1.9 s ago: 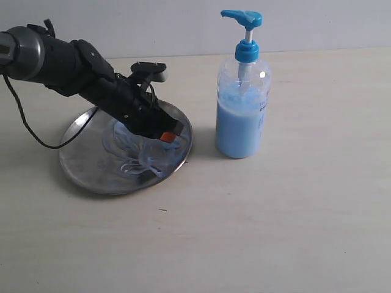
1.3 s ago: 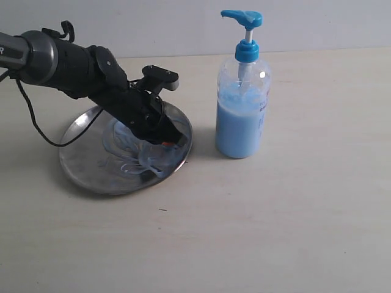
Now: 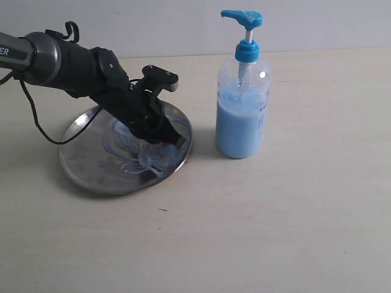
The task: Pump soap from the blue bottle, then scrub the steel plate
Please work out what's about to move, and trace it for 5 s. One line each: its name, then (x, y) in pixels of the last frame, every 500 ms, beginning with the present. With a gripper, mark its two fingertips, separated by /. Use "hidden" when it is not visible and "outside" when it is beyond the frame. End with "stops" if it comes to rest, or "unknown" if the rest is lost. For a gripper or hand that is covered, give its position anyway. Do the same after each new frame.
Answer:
robot's left gripper: (173, 143)/(174, 144) (173, 140)/(173, 141) (173, 148)/(173, 148) (173, 138)/(174, 138) (172, 156)/(173, 156) (179, 146)/(179, 146) (176, 143)/(176, 143) (158, 148)/(158, 148) (172, 161)/(173, 162) (171, 144)/(171, 144) (164, 158)/(164, 158)

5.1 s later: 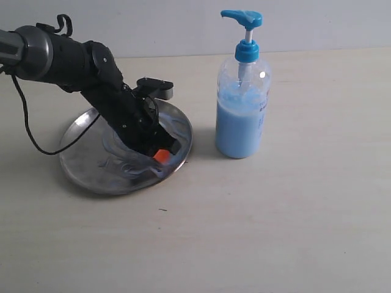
robot's left gripper: (167, 161)/(167, 161) (182, 140)/(183, 141) (182, 140)/(183, 140) (181, 144)/(182, 144) (184, 159)/(184, 159) (168, 162)/(169, 162) (159, 153)/(160, 153) (168, 138)/(169, 138) (169, 154)/(170, 154) (166, 165)/(166, 165) (168, 165)/(168, 165)

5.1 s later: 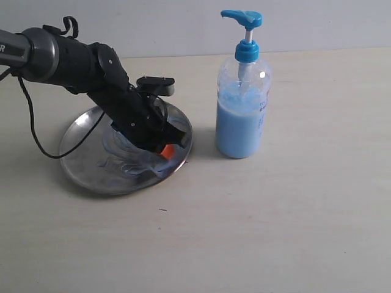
robot's left gripper: (171, 161)/(171, 161) (173, 142)/(174, 142) (167, 154)/(167, 154) (153, 163)/(154, 163) (162, 141)/(162, 141) (174, 146)/(174, 146) (173, 169)/(174, 169) (159, 168)/(159, 168) (162, 145)/(162, 145) (163, 151)/(163, 151) (165, 171)/(166, 171)

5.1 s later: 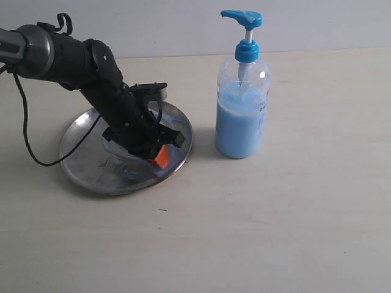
robot's left gripper: (165, 171)/(166, 171) (165, 164)/(166, 164) (167, 142)/(167, 142) (166, 143)/(167, 143) (163, 172)/(163, 172) (163, 166)/(164, 166) (165, 147)/(166, 147) (163, 159)/(163, 159) (156, 165)/(156, 165) (162, 137)/(162, 137) (154, 158)/(155, 159)

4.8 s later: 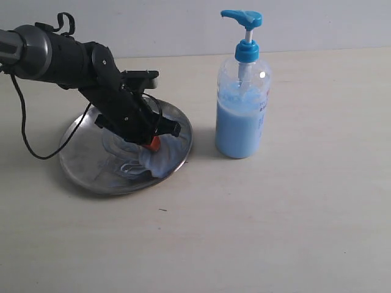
robot's left gripper: (160, 148)/(160, 148) (144, 165)/(144, 165) (153, 140)/(153, 140) (156, 134)/(157, 134) (153, 152)/(154, 152) (146, 157)/(146, 157) (154, 135)/(155, 135) (156, 135)/(157, 135) (145, 157)/(145, 157) (165, 153)/(166, 153) (170, 139)/(170, 139)

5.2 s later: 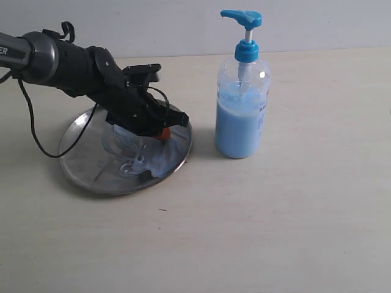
robot's left gripper: (171, 139)/(171, 139) (172, 163)/(172, 163) (146, 159)/(146, 159) (159, 134)/(160, 134) (175, 158)/(175, 158) (153, 154)/(153, 154) (152, 146)/(153, 146) (148, 155)/(149, 155) (146, 103)/(147, 103) (110, 68)/(111, 68) (66, 31)/(67, 32)

